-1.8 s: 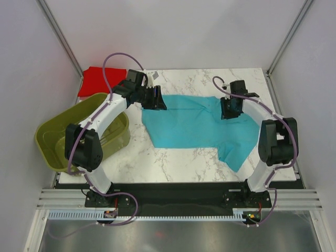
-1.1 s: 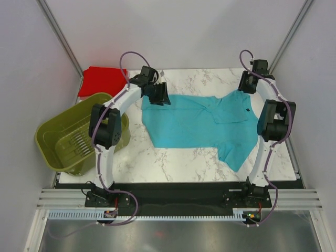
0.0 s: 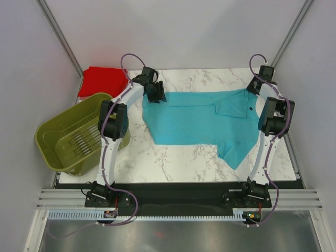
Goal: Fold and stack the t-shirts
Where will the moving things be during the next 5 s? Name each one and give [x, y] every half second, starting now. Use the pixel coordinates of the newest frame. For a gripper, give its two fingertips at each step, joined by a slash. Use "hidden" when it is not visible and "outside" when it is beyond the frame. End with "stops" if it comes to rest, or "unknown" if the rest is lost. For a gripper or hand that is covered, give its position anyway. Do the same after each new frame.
robot's left gripper: [159, 102]/[166, 101] [159, 94]/[166, 92] [157, 104]/[164, 102] [159, 104]/[166, 102] [157, 107]/[163, 105] stops
robot's right gripper: [249, 90]/[249, 90] [254, 88]/[258, 91] [246, 118]/[250, 122] [247, 114]/[250, 117] [242, 114]/[245, 118] [244, 114]/[247, 118] [245, 115]/[247, 118] [246, 117]/[246, 117] [247, 116]/[247, 116] [245, 116]/[245, 116] [249, 120]/[249, 120]

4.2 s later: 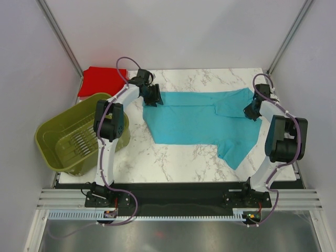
robot's left gripper: [157, 106]/[163, 104] [157, 106]/[163, 104] [158, 106]/[163, 104] [158, 106]/[163, 104] [157, 105]/[163, 104] [156, 105]/[162, 103] [156, 104]/[163, 103] [152, 104]/[159, 102] [147, 119]/[154, 119] [120, 102]/[129, 101] [113, 105]/[121, 102]
robot's right gripper: [247, 116]/[247, 116] [247, 119]/[247, 119] [246, 120]/[247, 122] [252, 97]/[256, 102] [252, 93]/[256, 96] [254, 96]/[254, 96] [256, 94]/[258, 96] [259, 96]/[263, 101] [203, 122]/[208, 124] [155, 134]/[159, 131] [155, 135]/[158, 133]

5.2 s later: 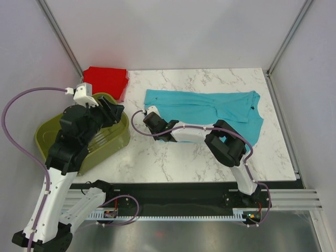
robot's left gripper: [114, 108]/[123, 105] [121, 114]/[130, 112] [125, 116]/[133, 114] [128, 117]/[136, 115] [146, 121]/[153, 120] [171, 112]/[176, 112] [171, 119]/[176, 121] [171, 119]/[173, 120] [169, 119]/[169, 119] [165, 119]/[165, 119] [163, 120]/[163, 120]
robot's right gripper: [157, 133]/[157, 133] [168, 122]/[168, 122] [165, 117]/[165, 117] [175, 112]/[177, 112] [188, 109]/[189, 110] [209, 113]/[212, 114] [217, 112]/[219, 113] [217, 112]/[219, 113] [221, 116]/[226, 119] [237, 150]/[242, 155] [234, 164]/[238, 169]

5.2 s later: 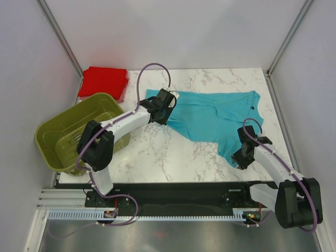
teal t-shirt: [211, 119] [211, 119] [210, 118] [209, 116] [206, 112] [205, 111] stops
robot's left gripper: [163, 121]/[163, 121] [161, 121]/[161, 121] [156, 124]/[156, 124] [150, 119]/[150, 119] [147, 112]/[147, 112] [150, 105]/[150, 105] [147, 107]/[147, 107] [147, 107]/[147, 107] [146, 106]/[146, 106] [145, 105]/[148, 106] [141, 103]/[147, 105]
robot's right gripper: [233, 163]/[237, 167] [235, 164]/[235, 164] [243, 157]/[243, 157] [251, 139]/[251, 139] [263, 127]/[263, 127] [261, 111]/[261, 111] [255, 105]/[255, 105] [254, 101]/[254, 101] [257, 103]/[257, 103] [254, 101]/[254, 101] [251, 101]/[251, 101]

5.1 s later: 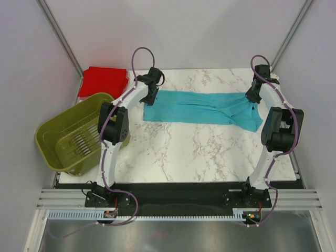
robot's left gripper: [142, 103]/[148, 105] [152, 112]/[158, 113] [154, 120]/[160, 121] [153, 119]/[158, 121] [151, 122]/[157, 123] [153, 111]/[161, 113] [156, 113]/[164, 114] stops
robot's right gripper: [251, 101]/[251, 101] [254, 95]/[257, 96] [260, 121]/[263, 124] [257, 133]/[258, 135] [266, 137]/[267, 139] [242, 112]/[246, 116] [232, 112]/[235, 117] [229, 112]/[232, 117] [230, 109]/[230, 109] [221, 104]/[221, 104] [220, 97]/[221, 97]

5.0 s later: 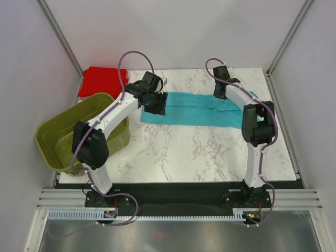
robot's left gripper: [157, 113]/[165, 115] [159, 114]/[167, 115] [166, 114]/[174, 116] [166, 119]/[173, 120] [164, 120]/[171, 121] [163, 121]/[170, 122] stops
robot's right gripper: [220, 97]/[221, 97] [224, 95]/[231, 97] [246, 94]/[251, 97] [244, 96]/[248, 99] [244, 100]/[244, 100] [243, 95]/[243, 95] [238, 90]/[238, 90] [236, 91]/[237, 91] [246, 99]/[252, 103] [253, 118]/[258, 122] [258, 122]/[259, 122]

